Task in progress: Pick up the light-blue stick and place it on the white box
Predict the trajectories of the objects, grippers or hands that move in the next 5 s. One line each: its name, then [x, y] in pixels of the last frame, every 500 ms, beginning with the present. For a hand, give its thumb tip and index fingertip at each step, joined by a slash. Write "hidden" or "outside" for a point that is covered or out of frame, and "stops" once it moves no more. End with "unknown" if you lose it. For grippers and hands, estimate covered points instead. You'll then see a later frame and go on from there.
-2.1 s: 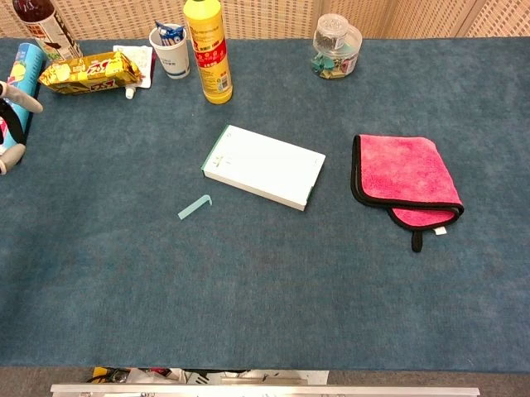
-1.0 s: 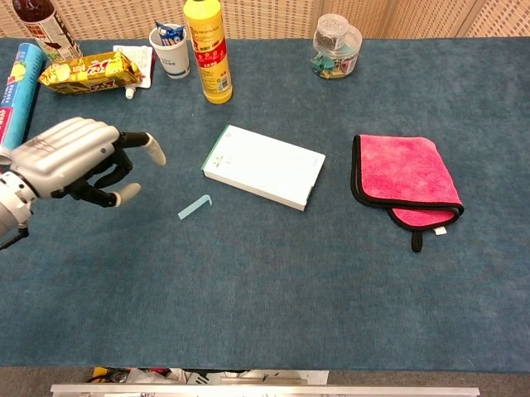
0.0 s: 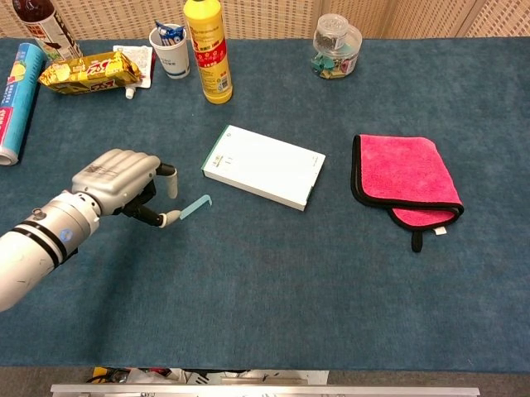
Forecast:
light-blue stick: [195, 206] [195, 206] [195, 206] [195, 206] [195, 206] [194, 207] [197, 198] [211, 170] [228, 154] [238, 149] [240, 150]
left robot hand: [179, 213]/[173, 196] [184, 216]/[182, 200] [188, 215]/[186, 202] [191, 215]/[189, 204] [193, 214]/[190, 205] [190, 212]/[190, 206] [192, 198]/[194, 195] [207, 169]/[209, 166] [224, 154]/[229, 151] [232, 150]/[237, 146] [235, 149]/[240, 145]

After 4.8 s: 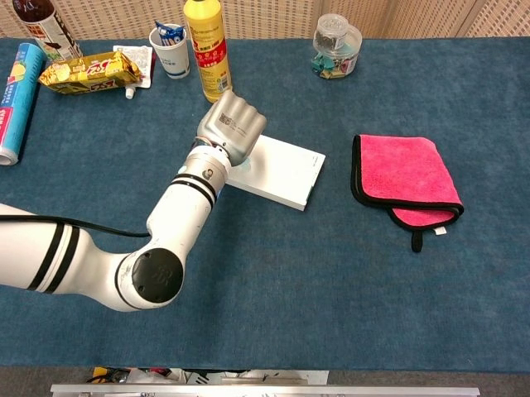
left robot hand: [234, 150]/[239, 146] [237, 149]/[242, 145] [237, 155]/[243, 150] [233, 156]/[243, 151] [233, 162]/[246, 155] [228, 160]/[243, 150] [201, 141]/[216, 131] [134, 109]/[149, 100] [61, 100]/[78, 82] [17, 102]/[34, 80] [2, 108]/[20, 87]
right robot hand: outside outside outside outside outside outside outside [503, 144]/[479, 94] [419, 134]/[383, 120] [351, 140]/[316, 142] [294, 158]/[267, 161]

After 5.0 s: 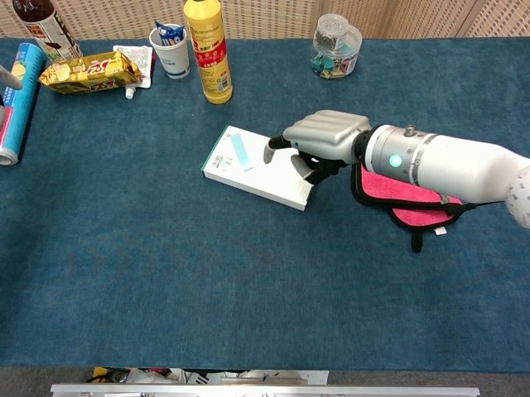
left robot hand: [2, 108]/[20, 87] [0, 108]/[14, 85] [0, 108]/[11, 85] [0, 108]/[11, 86] [0, 109]/[11, 87] [0, 109]/[10, 86] [0, 109]/[5, 85] outside outside outside outside
right robot hand: [294, 158]/[267, 161] [270, 161]/[248, 166] [268, 165]/[247, 171] [271, 167]/[250, 173] [274, 170]/[253, 176] [276, 167]/[253, 174] [270, 164]/[249, 171] [266, 164]/[246, 171] [266, 162]/[245, 168] [269, 167]/[248, 173] [271, 170]/[250, 176]

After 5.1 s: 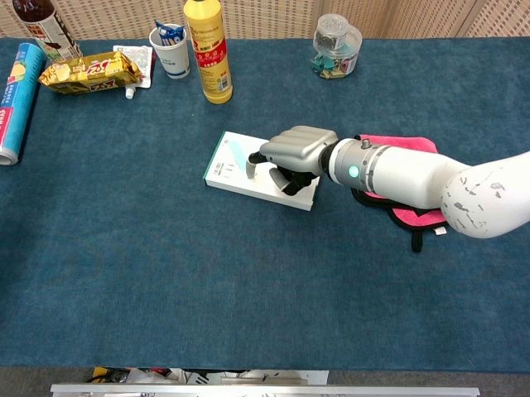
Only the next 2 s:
right robot hand: [272, 170]/[250, 177] [272, 171]/[251, 177] [276, 169]/[255, 176] [293, 161]/[272, 160] [369, 124]/[346, 88]

